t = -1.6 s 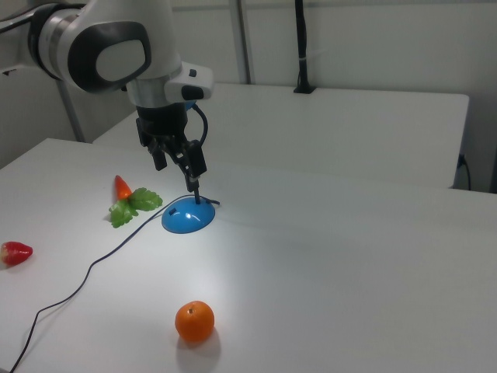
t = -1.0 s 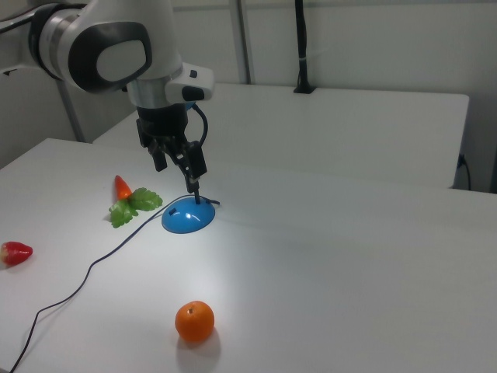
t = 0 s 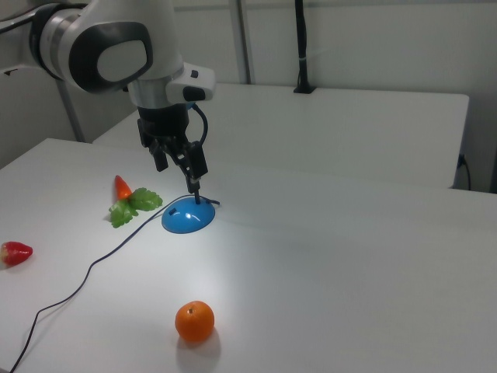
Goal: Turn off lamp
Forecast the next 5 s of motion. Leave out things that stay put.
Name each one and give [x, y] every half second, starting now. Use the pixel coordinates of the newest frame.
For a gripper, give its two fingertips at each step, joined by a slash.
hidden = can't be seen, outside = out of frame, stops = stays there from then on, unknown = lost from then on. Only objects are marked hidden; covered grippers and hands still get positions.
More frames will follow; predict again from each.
gripper: [194, 189]/[165, 170] [192, 191]/[163, 172] [195, 179]/[172, 163] [180, 180]/[179, 179] [177, 179]/[177, 178] [149, 183]/[148, 183] [145, 183]/[145, 183] [155, 193]/[154, 192] [170, 202]/[170, 201] [180, 205]/[180, 204] [179, 202]/[179, 202]

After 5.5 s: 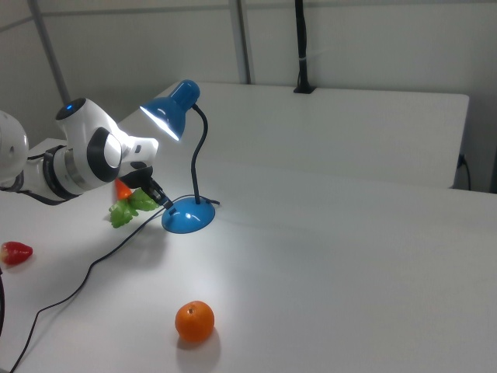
gripper: [170, 206]/[170, 206] [170, 208]/[170, 208] [170, 209]/[170, 209] [169, 213]/[169, 212] [169, 213]/[169, 212] [168, 214]/[167, 214] [168, 213]/[168, 212] [164, 207]/[163, 206] [147, 209]/[146, 208] [147, 196]/[144, 194] [173, 186]/[148, 176]

